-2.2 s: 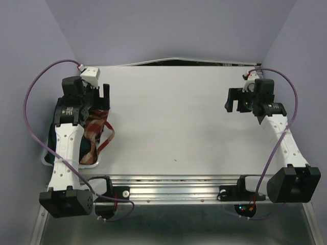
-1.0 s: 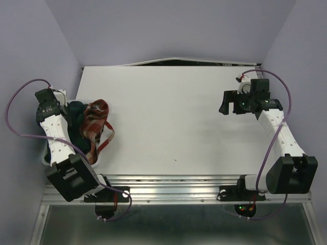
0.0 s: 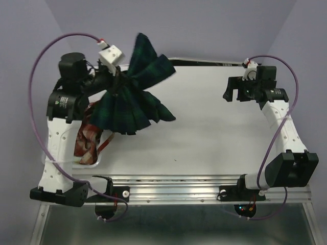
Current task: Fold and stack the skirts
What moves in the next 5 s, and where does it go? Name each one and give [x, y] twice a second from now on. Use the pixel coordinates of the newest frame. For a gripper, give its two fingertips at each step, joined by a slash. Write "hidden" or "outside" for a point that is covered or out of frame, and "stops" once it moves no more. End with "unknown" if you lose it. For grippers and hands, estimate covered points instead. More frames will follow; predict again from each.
dark green plaid skirt: [134, 96] [170, 130] [172, 132] [170, 131] [170, 132] [172, 126] [190, 112] [186, 94] [179, 74] [179, 69] [181, 110]
robot's left gripper: [129, 77]/[129, 77] [178, 117]/[178, 117] [175, 110]/[176, 115] [195, 108]/[194, 125] [203, 127]/[199, 141] [200, 135]/[200, 135] [178, 106]/[178, 106] [162, 88]/[162, 88] [153, 39]/[153, 39] [152, 78]/[152, 78] [171, 142]/[170, 144]
robot's right gripper: [224, 95]/[241, 94] [233, 106]/[248, 106] [222, 110]/[234, 112] [210, 112]/[218, 117] [205, 113]/[210, 119] [205, 117]/[205, 117] [239, 81]/[239, 81] [239, 71]/[239, 71] [228, 40]/[228, 40] [228, 49]/[228, 49] [226, 110]/[226, 110]

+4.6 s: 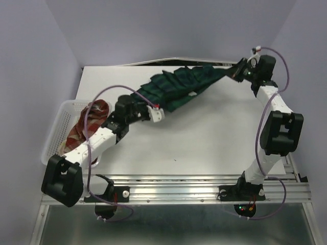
dark green plaid skirt: [176, 87] [183, 116] [184, 124] [184, 124] [190, 128] [185, 132] [183, 134] [183, 134] [183, 137] stops
robot's left gripper: [157, 104]/[157, 104] [175, 144]/[174, 150] [180, 120]/[182, 130] [160, 129]/[161, 131] [175, 152]/[175, 154] [186, 114]/[188, 127] [167, 72]/[175, 83] [164, 80]/[171, 90] [159, 104]/[163, 110] [161, 82]/[168, 93] [157, 93]/[164, 103]
robot's right gripper: [224, 71]/[224, 71] [228, 109]/[228, 109] [235, 102]/[246, 105] [223, 108]/[230, 109] [214, 100]/[220, 100] [199, 106]/[207, 103] [200, 87]/[210, 82] [197, 92]/[207, 88] [201, 96]/[209, 91] [201, 100]/[207, 95] [201, 101]/[207, 95]

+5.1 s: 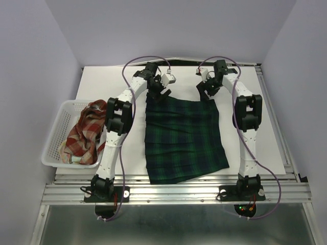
dark green plaid skirt: [183, 138] [182, 139] [182, 138] [181, 138] [179, 131] [178, 111] [181, 118] [184, 123] [187, 127] [188, 131] [188, 134]
robot's left gripper: [157, 94]/[163, 103] [158, 96]/[161, 102] [158, 96]/[161, 102] [157, 97]/[160, 100] [157, 91]/[157, 91] [157, 62]/[157, 62] [160, 94]/[160, 94] [166, 129]/[166, 129] [165, 107]/[165, 107] [170, 138]/[171, 138] [177, 129]/[181, 140]
robot's right gripper: [201, 101]/[208, 95] [203, 101]/[209, 95] [207, 97]/[212, 91] [205, 105]/[207, 101] [205, 96]/[205, 96] [211, 74]/[211, 74] [213, 94]/[213, 94] [214, 116]/[214, 115] [218, 93]/[218, 93] [219, 123]/[219, 123] [219, 116]/[229, 104]

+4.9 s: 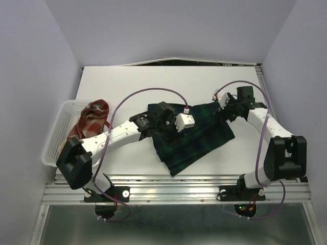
dark green plaid skirt: [189, 134] [185, 131] [182, 128] [178, 125] [177, 125] [180, 123] [189, 115] [197, 108] stops
robot's left gripper: [175, 133]/[179, 143] [182, 130]/[186, 138] [193, 133]/[195, 137] [171, 112]/[174, 115] [166, 113]/[170, 117] [163, 137]/[165, 139] [173, 106]/[175, 108] [165, 94]/[170, 96] [174, 114]/[176, 113] [175, 107]/[177, 107] [175, 107]/[176, 107]
robot's right gripper: [218, 122]/[227, 109] [230, 120]/[242, 118] [227, 132]/[233, 134] [216, 134]/[217, 134] [223, 105]/[230, 104] [198, 107]/[202, 105] [207, 126]/[210, 125] [205, 110]/[214, 108] [191, 99]/[202, 99] [188, 98]/[197, 97] [193, 95]/[193, 95]

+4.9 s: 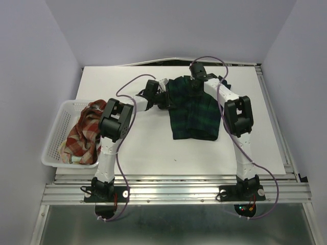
dark green plaid skirt: [196, 106] [195, 105] [194, 104] [192, 104] [191, 104] [191, 104] [191, 104] [190, 104] [187, 104] stops
robot's left gripper: [175, 108]/[176, 107] [174, 107]/[175, 107] [174, 107]/[174, 107] [174, 107]/[175, 107] [173, 112]/[174, 112] [177, 123]/[178, 123] [178, 124]/[178, 124] [178, 124]/[179, 124] [178, 124]/[178, 124] [170, 126]/[172, 126] [169, 127]/[169, 127]
robot's right gripper: [193, 96]/[193, 96] [190, 90]/[190, 90] [184, 88]/[184, 88] [178, 87]/[178, 87] [180, 95]/[189, 95] [182, 113]/[191, 112] [183, 121]/[187, 120] [182, 117]/[182, 117] [176, 121]/[176, 121] [176, 126]/[176, 126] [173, 124]/[173, 124]

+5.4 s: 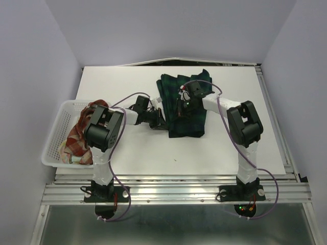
dark green plaid skirt: [185, 103] [184, 103] [184, 104] [184, 104] [185, 106] [186, 108] [186, 109] [186, 109] [186, 109] [185, 113] [183, 117]
robot's left gripper: [169, 129]/[169, 129] [166, 128]/[167, 128] [171, 121]/[172, 121] [179, 125]/[179, 124] [176, 131]/[177, 131] [171, 129]/[172, 129] [170, 95]/[177, 103] [185, 137]/[185, 150] [183, 136]/[183, 144] [182, 140]/[182, 141] [181, 148]/[181, 149]
robot's right gripper: [171, 121]/[171, 121] [170, 125]/[170, 125] [165, 121]/[172, 123] [179, 105]/[185, 105] [193, 132]/[197, 134] [188, 133]/[193, 135] [186, 92]/[192, 92] [187, 119]/[192, 120] [187, 119]/[192, 120] [185, 118]/[190, 119] [174, 93]/[178, 93]

